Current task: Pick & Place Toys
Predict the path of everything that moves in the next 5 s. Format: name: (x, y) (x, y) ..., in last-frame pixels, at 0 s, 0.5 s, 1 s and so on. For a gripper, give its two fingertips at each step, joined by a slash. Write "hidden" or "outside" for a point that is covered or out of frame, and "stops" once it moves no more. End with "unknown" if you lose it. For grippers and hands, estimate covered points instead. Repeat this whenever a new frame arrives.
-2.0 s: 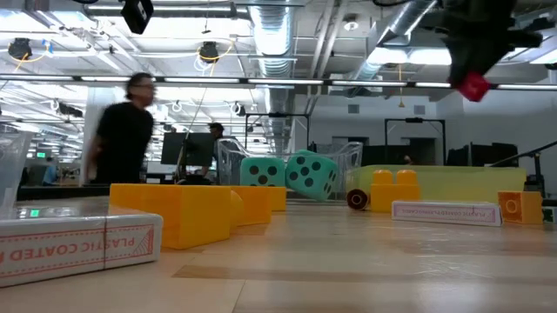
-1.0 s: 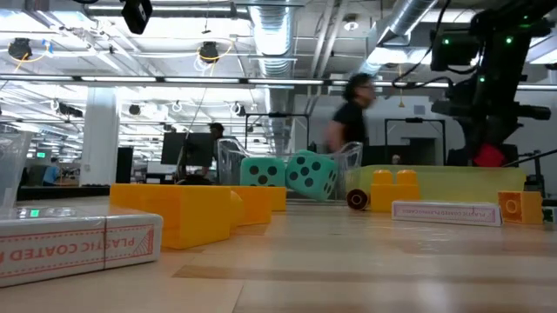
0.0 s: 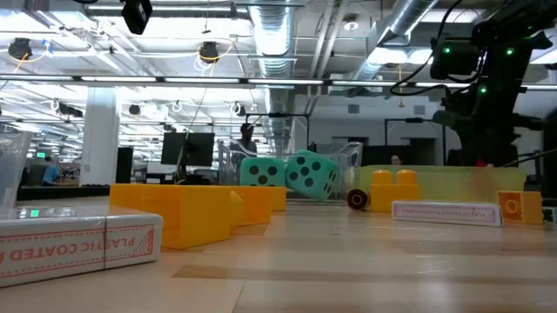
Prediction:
red toy block: (482, 175) (481, 187) (481, 197) stops
robot's right gripper: (465, 168)/(476, 168) (465, 168)/(476, 168) (462, 167)/(473, 167) (416, 117)/(425, 123) (396, 20)/(398, 33) (393, 29)/(396, 43) (394, 6)/(395, 23) (407, 31)/(410, 42) (418, 76)/(424, 81) (406, 104)/(425, 115) (388, 127)/(415, 137)

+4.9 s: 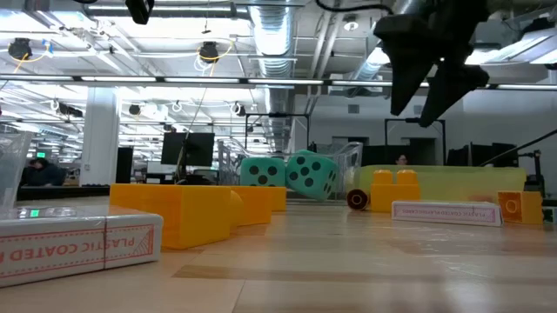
yellow toy block: (394, 192) (394, 192) (386, 192) (376, 192) (372, 192) (372, 192) (372, 192) (372, 192) (371, 192) (370, 192) (370, 170)
brown cylindrical toy piece: (358, 199) (358, 199) (346, 199) (336, 198) stops
robot's right gripper: (392, 118)/(419, 129) (391, 162)/(419, 163) (383, 173)/(410, 171) (369, 165)/(401, 174) (369, 156)/(404, 163) (365, 173)/(400, 179) (359, 180)/(390, 186) (353, 186)/(382, 191) (359, 213)/(390, 214) (365, 213)/(388, 215) (365, 202)/(379, 205)

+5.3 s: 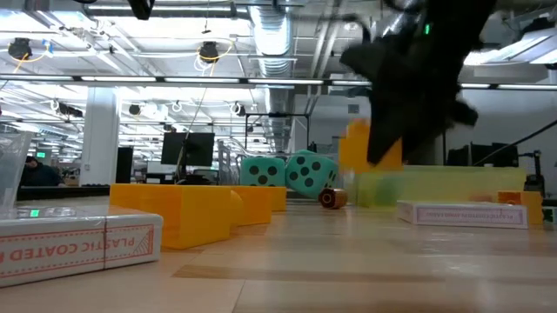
yellow toy block: (370, 148) (419, 76) (456, 91) (460, 147) (457, 162) (455, 177) (453, 189) stops
robot's right gripper: (370, 166)/(386, 170) (421, 82)/(436, 87) (452, 100)/(467, 102) (448, 161)/(464, 163) (423, 178)/(438, 181) (419, 187)/(436, 190) (422, 167)/(442, 171) (408, 105)/(422, 117) (403, 61)/(411, 80) stops

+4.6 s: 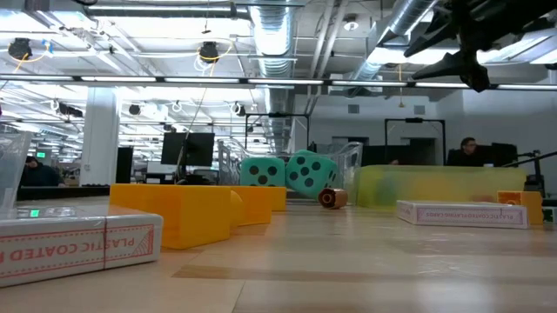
yellow toy block: (233, 205) (233, 205) (233, 205) (233, 205) (233, 205) (236, 186) (241, 153) (246, 120) (258, 39) hidden hidden
yellow toy block: (176, 215) (176, 215) (176, 215) (176, 215) (176, 215) (164, 214) (145, 213) (127, 212) stops
white playing card box: (71, 241) (71, 241) (71, 241) (71, 241) (71, 241) (67, 241) (60, 240) (54, 240) stops
robot's left gripper: outside outside (277, 14)/outside (238, 141)/(267, 100) (216, 189)/(242, 178) (211, 192)/(228, 186) (199, 219)/(210, 228) (218, 174)/(228, 168) (254, 57)/(260, 11) outside outside
robot's right gripper: (404, 58)/(411, 77) (404, 57)/(411, 77) (404, 48)/(410, 69) (403, 26)/(405, 50) (403, 27)/(405, 51) (403, 27)/(405, 51) (403, 28)/(405, 51) (403, 30)/(404, 53) outside outside outside

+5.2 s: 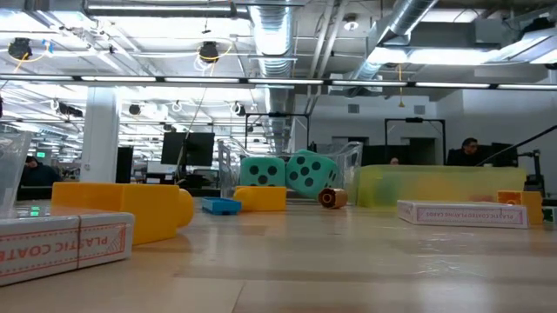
yellow toy block: (453, 189) (453, 189) (453, 189) (453, 189) (453, 189) (453, 189) (451, 189) (440, 189) (434, 189) stops
yellow toy block: hidden hidden hidden (397, 0) (435, 37) (462, 102) (464, 143) (467, 169) (463, 173) (454, 182) (454, 184)
robot's right gripper: outside outside outside outside (426, 39)/(427, 49) (453, 100)/(466, 105) (450, 143)/(464, 145) (455, 167)/(469, 169) (449, 170)/(463, 173) (445, 169)/(466, 173) (430, 124)/(449, 137)

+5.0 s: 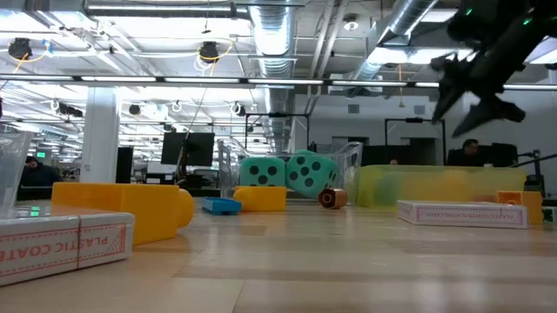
flat blue toy block: (221, 206) (221, 206) (221, 206) (221, 206) (221, 206) (221, 206) (221, 206) (219, 206) (213, 204) (218, 187) (244, 119)
robot's left gripper: outside outside outside (243, 85)/(277, 43) (228, 177)/(269, 156) (202, 187)/(246, 171) (204, 201)/(247, 188) (202, 214)/(243, 204) (209, 213)/(228, 209) (207, 194)/(226, 189) (227, 128)/(242, 117)
robot's right gripper: (430, 124)/(449, 137) (426, 30)/(430, 56) (433, 15)/(434, 45) (433, 8)/(432, 38) (435, 2)/(432, 33) (436, 2)/(433, 32) (436, 2)/(433, 32) (436, 2)/(433, 33) (436, 2)/(433, 33) (436, 2)/(433, 33) (436, 8)/(434, 38)

